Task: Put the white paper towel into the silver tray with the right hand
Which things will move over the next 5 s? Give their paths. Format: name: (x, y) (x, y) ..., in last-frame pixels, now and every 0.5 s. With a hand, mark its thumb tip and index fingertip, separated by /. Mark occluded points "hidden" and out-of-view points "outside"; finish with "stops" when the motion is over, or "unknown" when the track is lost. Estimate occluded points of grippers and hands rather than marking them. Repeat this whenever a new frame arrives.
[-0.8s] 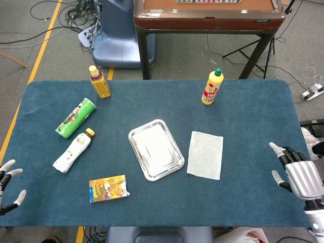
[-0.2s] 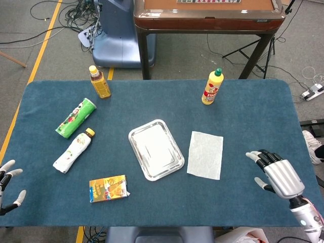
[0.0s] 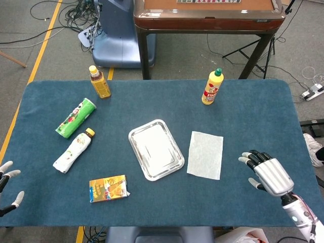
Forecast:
white paper towel: (206, 155) (206, 155) (206, 155) (206, 155) (205, 155) (204, 153) (202, 150) (199, 145) (188, 136) (173, 145) (165, 168)
left robot hand: (23, 192)/(20, 172) (21, 193)/(18, 173) (20, 193)/(17, 173) (20, 193)/(17, 173) (20, 193)/(18, 173) (20, 193)/(17, 173) (20, 193)/(17, 173) (19, 193)/(16, 173) (18, 194)/(14, 174) (15, 195)/(11, 175) (15, 195)/(11, 175)
right robot hand: (249, 179)/(238, 159) (231, 180)/(219, 164) (225, 179)/(214, 165) (222, 178)/(211, 164) (220, 177)/(208, 164) (216, 175)/(205, 162) (212, 169)/(204, 158) (209, 159)/(204, 149) (188, 141)/(182, 131) (169, 156)/(163, 151) (172, 173)/(167, 170)

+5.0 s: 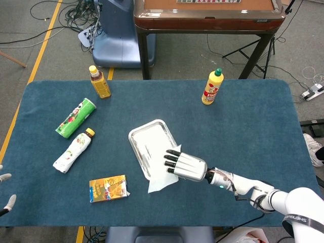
white paper towel: (165, 168) (164, 155) (160, 154) (158, 152) (158, 151) stops
right robot hand: (172, 173)/(167, 170) (172, 161)/(166, 158) (170, 161)/(164, 158) (170, 159)/(164, 156) (170, 157)/(164, 154) (170, 153)/(163, 150) (168, 148)/(161, 144) (168, 147)/(160, 143) (172, 146)/(161, 138) (177, 144)/(164, 133) (191, 139)/(179, 128)

